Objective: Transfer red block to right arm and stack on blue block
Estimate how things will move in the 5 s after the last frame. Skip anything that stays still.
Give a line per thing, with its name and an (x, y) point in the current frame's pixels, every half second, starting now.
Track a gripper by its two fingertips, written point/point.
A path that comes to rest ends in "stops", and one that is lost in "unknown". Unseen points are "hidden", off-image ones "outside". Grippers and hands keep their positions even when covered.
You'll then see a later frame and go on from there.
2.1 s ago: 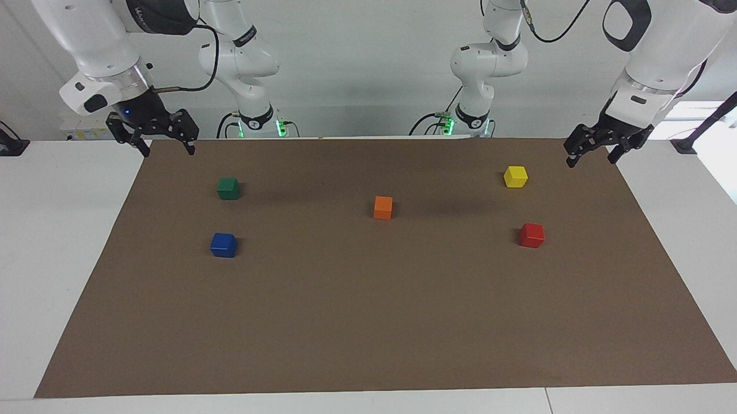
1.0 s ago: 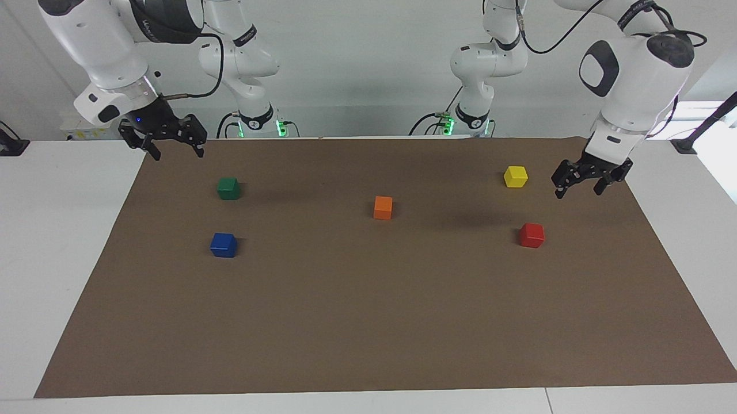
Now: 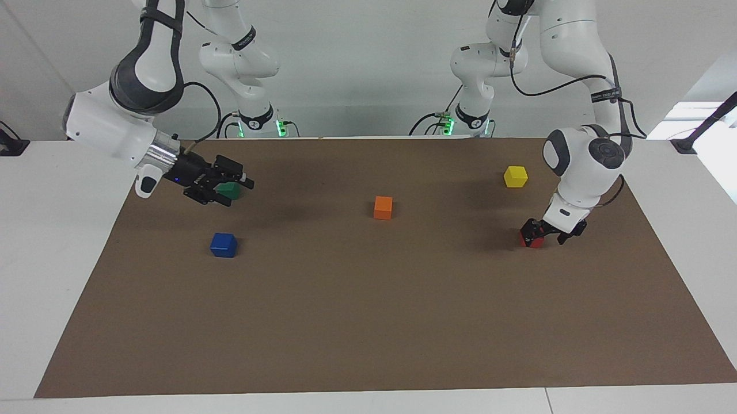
red block: (531, 236) (531, 236) (530, 234) (508, 201) (441, 153) (396, 145) (380, 147) (377, 146) (378, 146) (382, 147) (384, 148)
robot's left gripper: (528, 244)/(559, 242) (522, 245)/(551, 243) (519, 241)/(540, 239) (503, 210)/(518, 204) (435, 163)/(442, 151) (392, 159)/(393, 144) (381, 164)/(378, 147) (376, 163)/(370, 146) (375, 162)/(369, 144) (385, 167)/(375, 139) (461, 175)/(461, 149)
robot's right gripper: (232, 203)/(253, 186) (266, 208)/(275, 187) (312, 211)/(310, 187) (354, 186)/(339, 162) (367, 167)/(343, 151) (383, 163)/(357, 152) (386, 157)/(357, 148) (394, 152)/(365, 142) (393, 151)/(375, 144) (398, 154)/(381, 146) (402, 157)/(387, 147)

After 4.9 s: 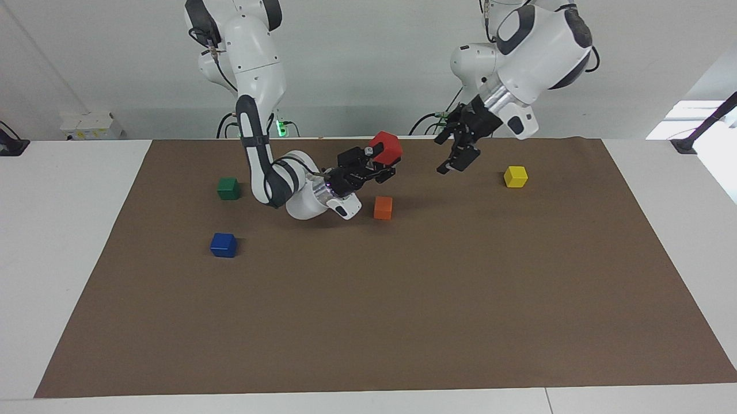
red block: (386, 148) (376, 146) (350, 137) (312, 162) (262, 181) (225, 199) (216, 220) (213, 233) (215, 239) stops
robot's left gripper: (441, 172)/(438, 144) (519, 186)/(535, 171) (561, 178)/(596, 168) (582, 176)/(621, 166) (574, 178)/(612, 169) (566, 177)/(605, 170) (562, 168)/(601, 161) (555, 157)/(593, 150) (543, 156)/(579, 152) stops
robot's right gripper: (400, 155)/(384, 146) (390, 158)/(380, 144) (356, 152)/(359, 134) (312, 178)/(327, 165) (252, 192)/(274, 186) (209, 209)/(232, 209) (206, 230)/(228, 231) (201, 241)/(223, 242) (205, 247)/(226, 248) stops

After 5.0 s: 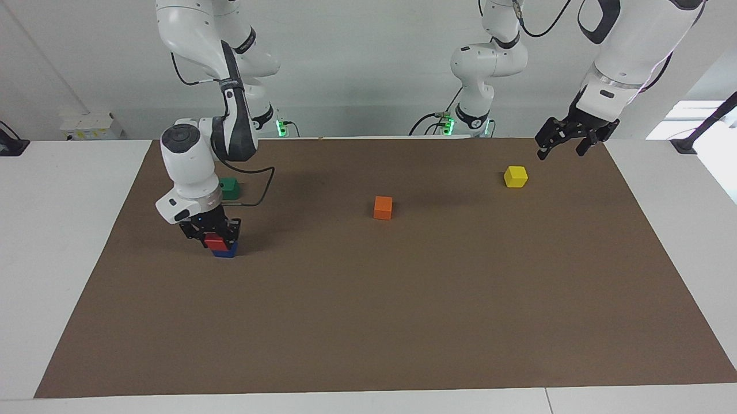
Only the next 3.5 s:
robot's right gripper: (207, 246)/(228, 247) (200, 244)/(234, 245) (187, 225)/(226, 224) (176, 179)/(217, 176) (155, 160)/(197, 157) (151, 159)/(194, 157) (155, 150)/(197, 148) (151, 142)/(193, 140)

